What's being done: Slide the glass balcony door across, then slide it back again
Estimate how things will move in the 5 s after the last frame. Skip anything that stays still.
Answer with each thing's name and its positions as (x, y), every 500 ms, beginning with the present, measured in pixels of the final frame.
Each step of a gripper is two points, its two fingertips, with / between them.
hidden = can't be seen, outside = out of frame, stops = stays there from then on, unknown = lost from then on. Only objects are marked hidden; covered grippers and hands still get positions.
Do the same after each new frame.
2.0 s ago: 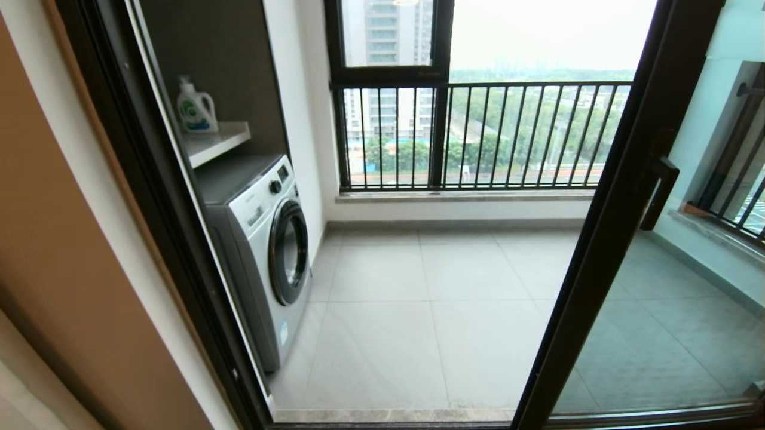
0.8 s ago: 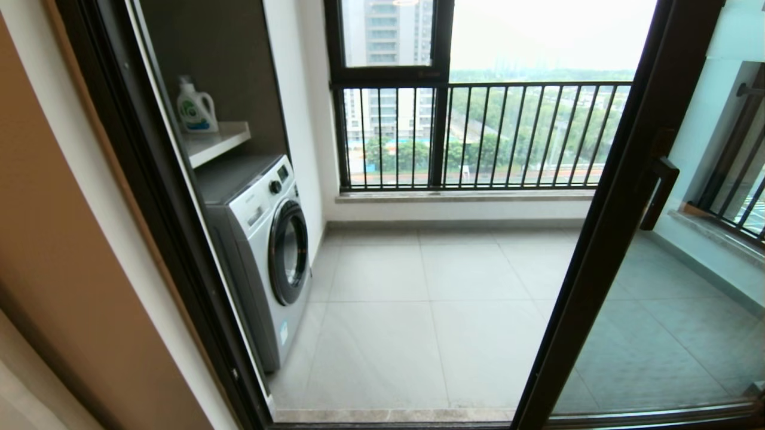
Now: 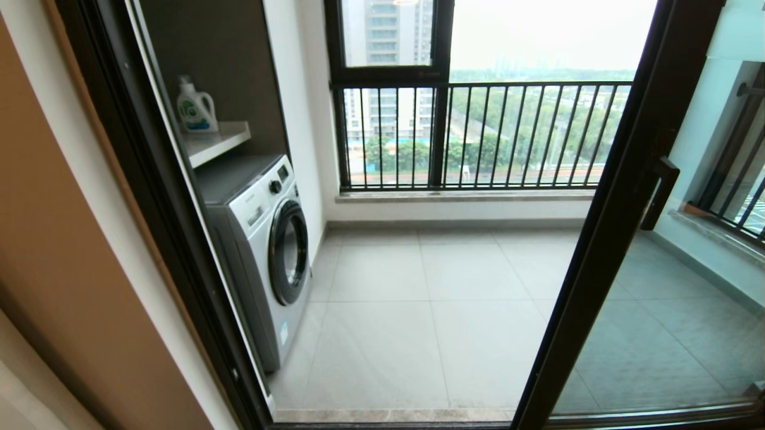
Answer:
robot's right gripper: outside outside outside outside (705, 178)/(708, 178) (704, 184)/(707, 185) (680, 180)/(682, 180) (656, 176)/(658, 176) (641, 174)/(643, 174) (616, 171)/(617, 171) (594, 179)/(596, 179)

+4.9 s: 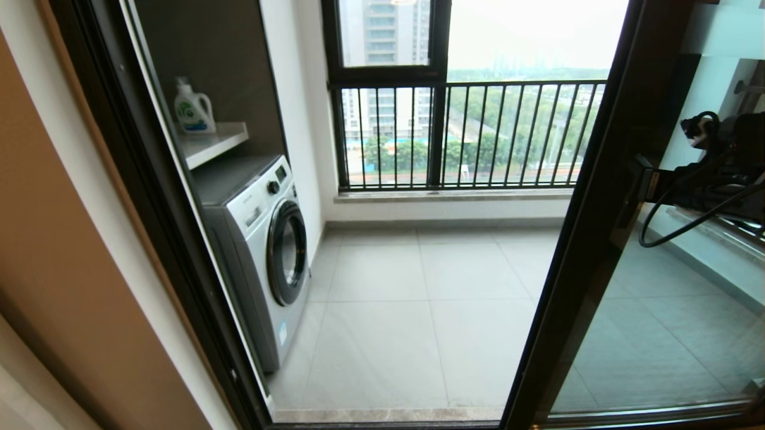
black-framed sliding glass door: (657, 234) (646, 230) (635, 227) (627, 224) (622, 222) (612, 220) (600, 217) (594, 215) (588, 213) (580, 211) (568, 208)
robot's right gripper: (597, 178)/(599, 178) (575, 183)/(577, 183) (547, 182)/(548, 182) (528, 179)/(530, 179) (508, 176)/(509, 176) (487, 175)/(489, 175) (468, 180)/(470, 179) (446, 182)/(448, 182) (428, 187)/(430, 186) (413, 187)/(414, 186) (393, 186)/(394, 185)

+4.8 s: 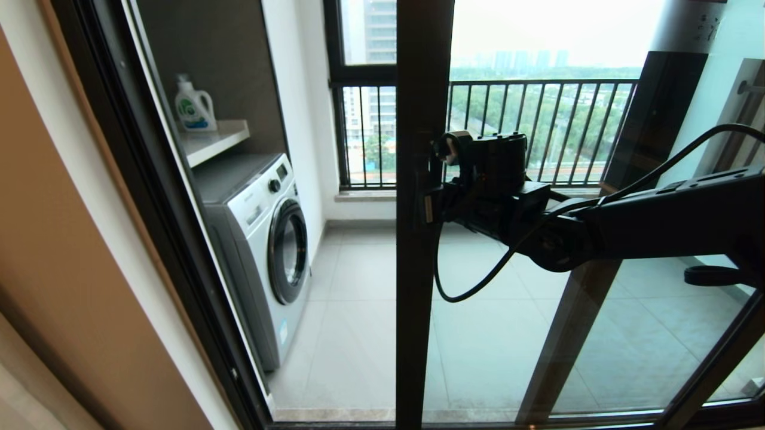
black-framed sliding glass door: (573, 209) (562, 207) (552, 204) (542, 202) (534, 201) stops
robot's right gripper: (401, 187)/(402, 187) (379, 187)/(380, 186) (356, 191)/(357, 190) (336, 197)/(338, 196) (323, 205)/(325, 204) (354, 212)/(356, 212) (497, 202)/(499, 201) (679, 158)/(681, 158) outside outside outside

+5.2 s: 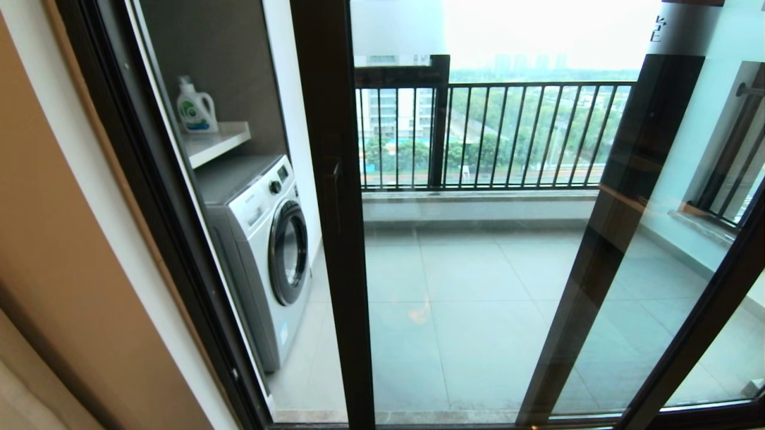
robot's left gripper: outside outside outside (256, 158)/(258, 158) (338, 173)/(340, 173) (359, 175)/(361, 175) (370, 172)/(372, 172) (354, 174)/(355, 175) (349, 175)/(351, 175) (346, 177)/(347, 177) (341, 179)/(342, 179)

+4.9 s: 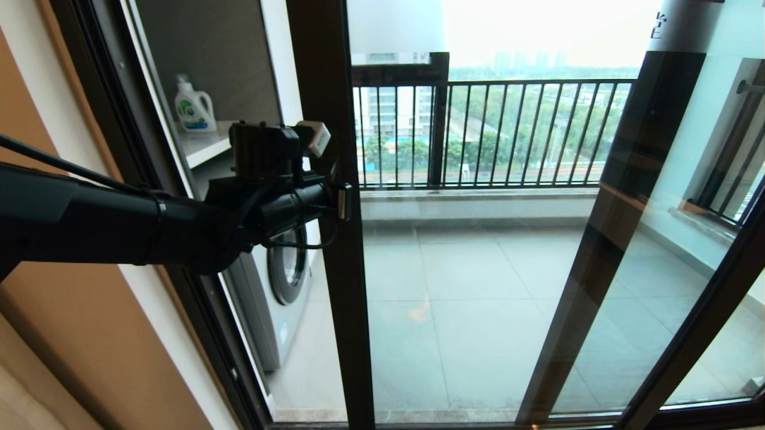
black-framed sliding glass door: (530, 201) (528, 201) (527, 201) (520, 199) (513, 198) (506, 197) (490, 195) (474, 194) (457, 193) (442, 192) (430, 192)
robot's left gripper: (342, 179)/(343, 179) (337, 178)/(338, 179) (333, 178)/(335, 179) (327, 180)/(329, 181) (318, 180)/(320, 181) (298, 181)/(300, 181) (279, 180)/(280, 180) (254, 180)/(256, 180) (226, 180)/(227, 180) (204, 182)/(206, 182) (187, 180)/(189, 180)

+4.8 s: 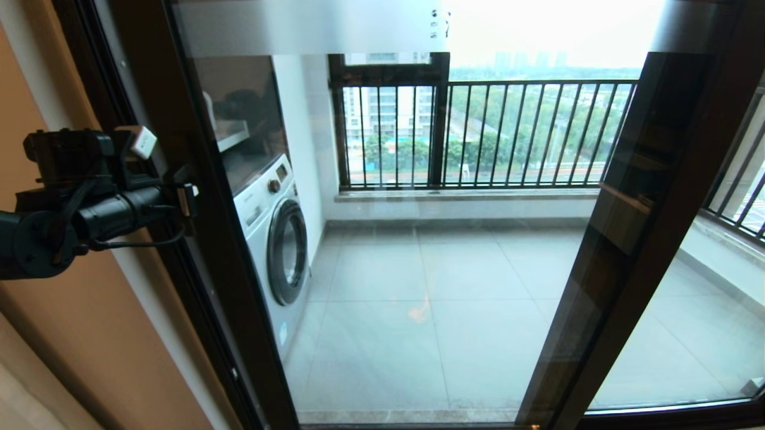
black-framed sliding glass door: (433, 192) (426, 192) (418, 192) stops
robot's left gripper: (194, 181)/(196, 181) (175, 182)/(177, 182) (163, 181)/(165, 181) (154, 182)/(156, 182) (131, 170)/(133, 170) (101, 171)/(102, 171) (114, 202)/(116, 202) (115, 205)/(117, 204) (134, 213)/(136, 213) (143, 214)/(144, 214) (152, 216)/(154, 216)

